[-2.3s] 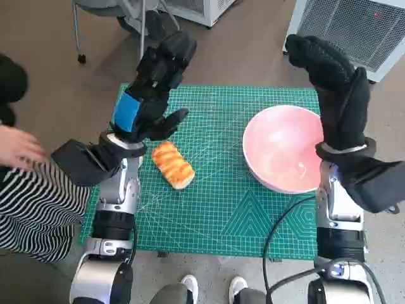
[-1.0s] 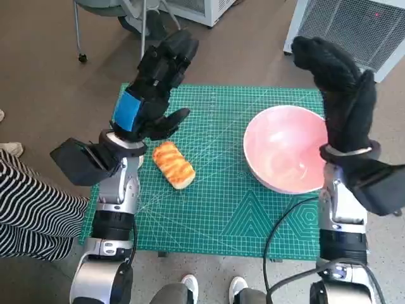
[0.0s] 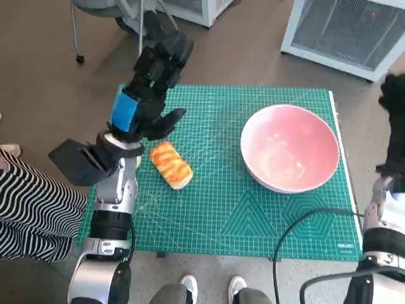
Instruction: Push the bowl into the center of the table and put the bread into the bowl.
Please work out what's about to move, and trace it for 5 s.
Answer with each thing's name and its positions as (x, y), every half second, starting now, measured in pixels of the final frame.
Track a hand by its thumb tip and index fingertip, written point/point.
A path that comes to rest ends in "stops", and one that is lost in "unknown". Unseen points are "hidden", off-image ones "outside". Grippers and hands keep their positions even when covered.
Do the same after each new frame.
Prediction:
pink bowl: (291, 149) (291, 149) (285, 146) (269, 143) (254, 145) (239, 148) (234, 149) stops
left robot hand: (184, 111)/(190, 42) (181, 111)/(187, 42) (177, 112)/(183, 42) (175, 113)/(182, 46) (172, 114)/(177, 47) (169, 115)/(173, 49) (168, 116)/(172, 49) (175, 114)/(182, 44) (182, 111)/(193, 34) (184, 113)/(199, 27) (153, 122)/(174, 45)
right robot hand: (404, 101)/(392, 77) (404, 110)/(387, 96) (386, 110)/(356, 102) (356, 107)/(327, 101) (340, 104)/(311, 98) (325, 101)/(295, 95) (336, 79)/(303, 70) (357, 67)/(299, 43) (363, 69)/(289, 35) (359, 68)/(283, 36) (365, 71)/(288, 38)

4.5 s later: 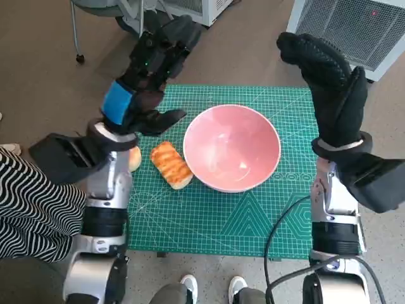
left robot hand: (184, 113)/(199, 27) (153, 122)/(174, 45) (136, 137)/(164, 71) (142, 158)/(177, 106) (148, 172)/(183, 131) (150, 177)/(184, 139) (152, 178)/(184, 141) (154, 177)/(184, 142) (156, 176)/(184, 144) (157, 174)/(183, 147) (156, 169)/(180, 148)
right robot hand: (359, 68)/(283, 36) (365, 71)/(288, 38) (367, 72)/(291, 40) (368, 74)/(292, 41) (371, 76)/(296, 44) (374, 79)/(299, 47) (375, 80)/(301, 46) (375, 81)/(301, 47) (376, 82)/(302, 48) (377, 83)/(303, 50) (381, 84)/(306, 51)

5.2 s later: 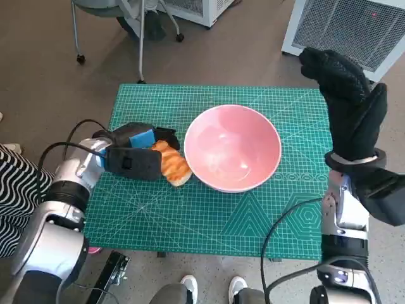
long striped bread: (170, 163) (157, 151) (159, 125) (194, 116) (228, 126) (237, 143) (242, 151) (243, 152) (234, 159) (239, 160) (237, 159)
left robot hand: (155, 167)/(178, 148) (142, 155)/(165, 134) (142, 132)/(167, 103) (176, 123)/(203, 92) (211, 132)/(239, 106) (222, 148)/(250, 126) (225, 152)/(254, 126) (210, 141)/(245, 102) (149, 125)/(178, 66) (115, 130)/(139, 68) (112, 144)/(134, 88)
right robot hand: (382, 85)/(307, 51) (382, 86)/(306, 52) (382, 86)/(307, 52) (380, 86)/(306, 53) (381, 85)/(307, 53) (382, 88)/(308, 55) (383, 91)/(309, 56) (385, 92)/(311, 56) (388, 92)/(313, 55) (382, 91)/(308, 57) (382, 89)/(306, 55)

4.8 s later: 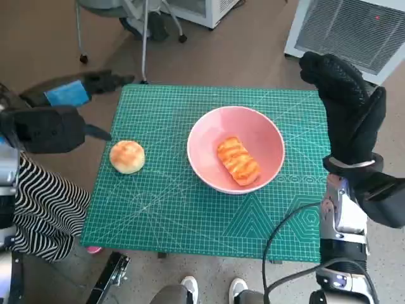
round bread bun: (126, 156) (126, 156) (126, 156) (126, 156) (129, 142) (138, 111) (182, 101) (216, 112) (222, 136) (219, 147) (217, 159)
left robot hand: (110, 138)/(134, 79) (114, 154)/(136, 102) (122, 166)/(143, 123) (128, 173)/(148, 139) (133, 155)/(150, 132) (142, 124)/(158, 103) (184, 117)/(203, 95) (214, 128)/(239, 107) (217, 146)/(249, 117) (222, 133)/(245, 77) (227, 120)/(241, 38)
right robot hand: (381, 89)/(306, 55) (383, 89)/(306, 56) (384, 88)/(308, 56) (388, 88)/(311, 56) (388, 89)/(311, 56) (387, 88)/(311, 57) (385, 88)/(309, 56) (387, 90)/(310, 58) (393, 92)/(314, 59) (396, 83)/(314, 49) (399, 74)/(313, 40)

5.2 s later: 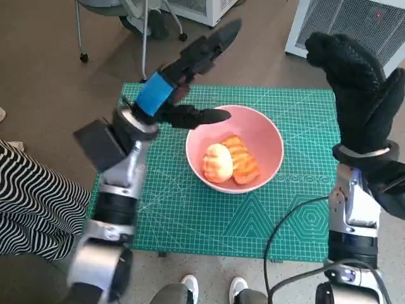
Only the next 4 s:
left robot hand: (229, 115)/(239, 22) (220, 108)/(227, 20) (206, 101)/(207, 18) (203, 102)/(203, 20) (201, 101)/(201, 20) (195, 101)/(196, 22) (192, 105)/(194, 29) (189, 112)/(191, 36) (189, 115)/(193, 37)
right robot hand: (400, 70)/(313, 36) (382, 56)/(301, 25) (377, 55)/(298, 25) (376, 55)/(298, 26) (374, 57)/(297, 28) (372, 60)/(297, 30) (368, 67)/(296, 36) (368, 71)/(297, 40) (369, 74)/(298, 42)

